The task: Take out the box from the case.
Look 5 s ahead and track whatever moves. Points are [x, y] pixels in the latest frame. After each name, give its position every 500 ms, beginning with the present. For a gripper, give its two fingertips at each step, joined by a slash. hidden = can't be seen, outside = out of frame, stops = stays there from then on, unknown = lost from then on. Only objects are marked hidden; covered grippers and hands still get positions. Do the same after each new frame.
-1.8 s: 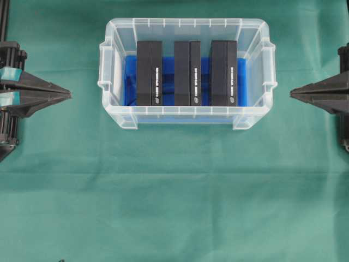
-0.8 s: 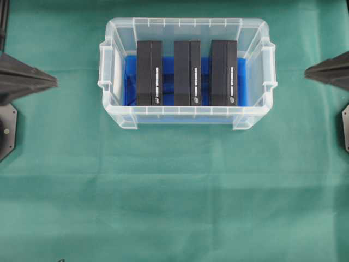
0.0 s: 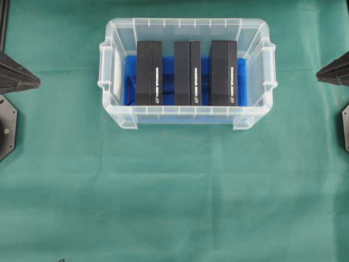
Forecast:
robot's left gripper: [35, 80]/[35, 81] [5, 97]/[6, 97] [2, 97]/[2, 98] outside outside outside outside/[10, 64] outside/[14, 66] stops
robot's right gripper: [321, 80]/[321, 78] outside outside outside outside outside [344, 51]/outside [331, 47]/outside [330, 47]/outside [333, 48]/outside [317, 49]/outside

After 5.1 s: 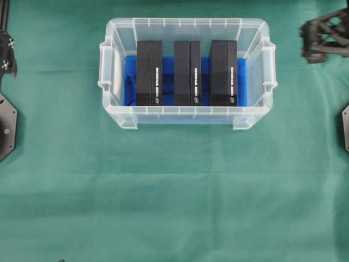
robot's right gripper: [303, 48]/outside [232, 44]/[276, 46] [180, 51]/[225, 53] [166, 52]/[210, 54] [163, 52]/[207, 54] [163, 51]/[207, 53] [163, 51]/[207, 53] [167, 54]/[209, 54] [167, 58]/[207, 58] [170, 62]/[208, 62] [168, 72]/[205, 73]

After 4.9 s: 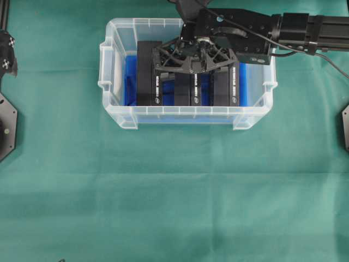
black camera box: [188, 76] [189, 76] [190, 76] [191, 69] [191, 59] [190, 48] [190, 47] [192, 48] [194, 49] [193, 100] [193, 150]
robot's right gripper: [169, 71]/[206, 71] [171, 75]/[202, 76] [176, 77]/[203, 78] [172, 60]/[201, 61] [170, 39]/[204, 41] [170, 33]/[205, 35] [170, 33]/[205, 36] [173, 34]/[209, 36] [173, 35]/[208, 37] [166, 78]/[203, 79] [169, 142]/[206, 144]

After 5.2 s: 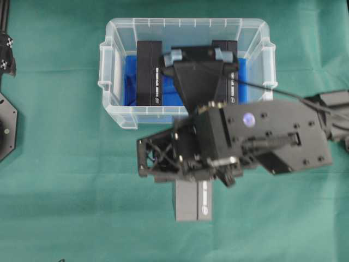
black camera box: [193, 168] [193, 171] [196, 171] [193, 175] [194, 180] [195, 183] [191, 178] [187, 173] stops
robot's right gripper: [172, 157]/[210, 160] [172, 160]/[210, 162] [175, 160]/[212, 162] [173, 167]/[206, 168] [178, 174]/[208, 175] [180, 176]/[209, 178] [179, 174]/[208, 176] [169, 176]/[208, 176] [169, 174]/[210, 175] [170, 157]/[217, 158] [197, 159]/[244, 156]

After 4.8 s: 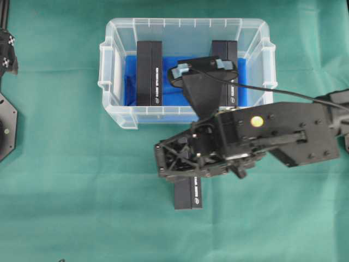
robot's left gripper: outside/[16, 64] outside/[20, 63] outside/[30, 61] outside/[35, 62] outside/[34, 62] outside/[34, 62] [26, 54]/[73, 58] [96, 43]/[144, 48] [119, 45]/[168, 51] stops
robot's right gripper: [176, 158]/[223, 156] [246, 154]/[294, 151] [292, 136]/[338, 135] [295, 75]/[339, 73] [300, 58]/[343, 57] [299, 58]/[342, 57] stops

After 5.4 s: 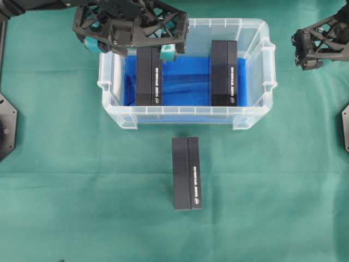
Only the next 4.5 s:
black camera box: [149, 76] [149, 76] [149, 76] [149, 76] [149, 76] [148, 76] [146, 76] [144, 77] [139, 69] [133, 56]
robot's left gripper: [122, 47]/[169, 53] [122, 49]/[167, 54] [126, 47]/[169, 49] [131, 58]/[171, 60] [128, 67]/[166, 70] [130, 72]/[167, 74] [139, 74]/[162, 75] [135, 77]/[159, 77] [127, 63]/[154, 63] [109, 38]/[141, 37]
robot's right gripper: [297, 56]/[339, 56] [297, 55]/[340, 54] [290, 55]/[332, 54] [288, 55]/[329, 55] [288, 56]/[329, 56] [287, 56]/[328, 56] [287, 56]/[328, 55] [288, 56]/[328, 55] [287, 58]/[328, 56] [287, 60]/[327, 58]

